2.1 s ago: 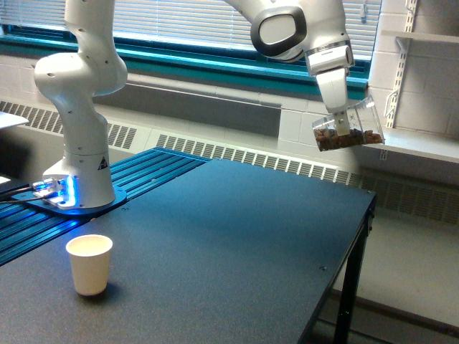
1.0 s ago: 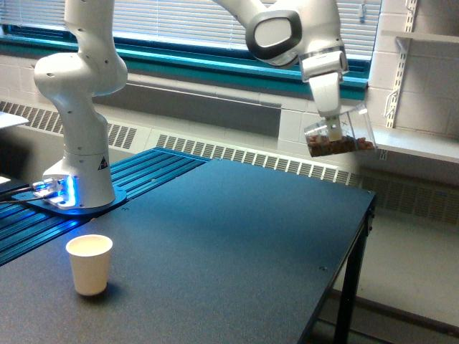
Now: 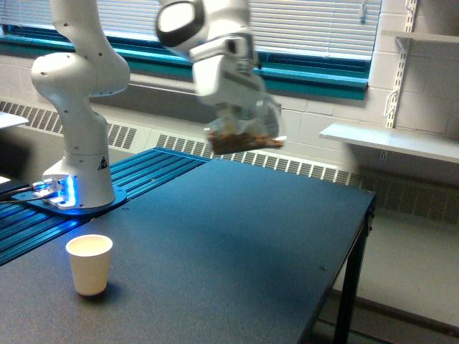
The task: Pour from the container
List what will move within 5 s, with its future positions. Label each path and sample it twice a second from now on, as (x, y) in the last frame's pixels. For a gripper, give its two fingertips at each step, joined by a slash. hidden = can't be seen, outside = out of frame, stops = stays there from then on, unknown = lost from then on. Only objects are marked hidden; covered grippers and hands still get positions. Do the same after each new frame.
clear plastic cup: (245, 128) (192, 132) (137, 143) (113, 154) (94, 167) (77, 182) (72, 193) (82, 201) (85, 208) (83, 212) (78, 214)
brown almonds: (242, 143) (188, 147) (135, 156) (112, 166) (93, 179) (75, 193) (69, 201) (80, 211) (84, 218) (82, 223) (78, 225)
gripper: (242, 135)/(244, 135) (188, 140)/(191, 140) (133, 150)/(137, 151) (104, 157)/(108, 158) (92, 174)/(96, 175) (73, 185)/(77, 185) (66, 193)/(70, 193) (76, 200)/(80, 200) (79, 208)/(83, 208) (76, 212)/(81, 212) (72, 214)/(76, 214)

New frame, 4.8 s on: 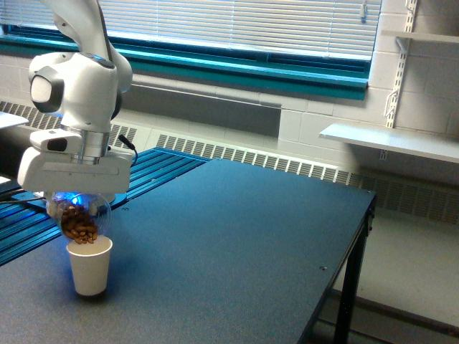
brown almonds: (79, 225) (76, 226) (80, 225) (77, 225) (77, 226) (80, 228) (82, 232) (82, 238) (84, 244) (86, 250) (88, 259)

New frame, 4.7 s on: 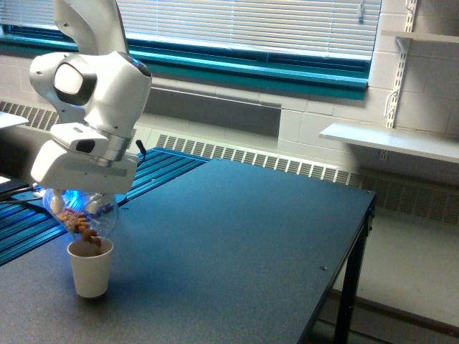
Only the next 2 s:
brown almonds: (87, 253) (89, 262) (90, 269) stops

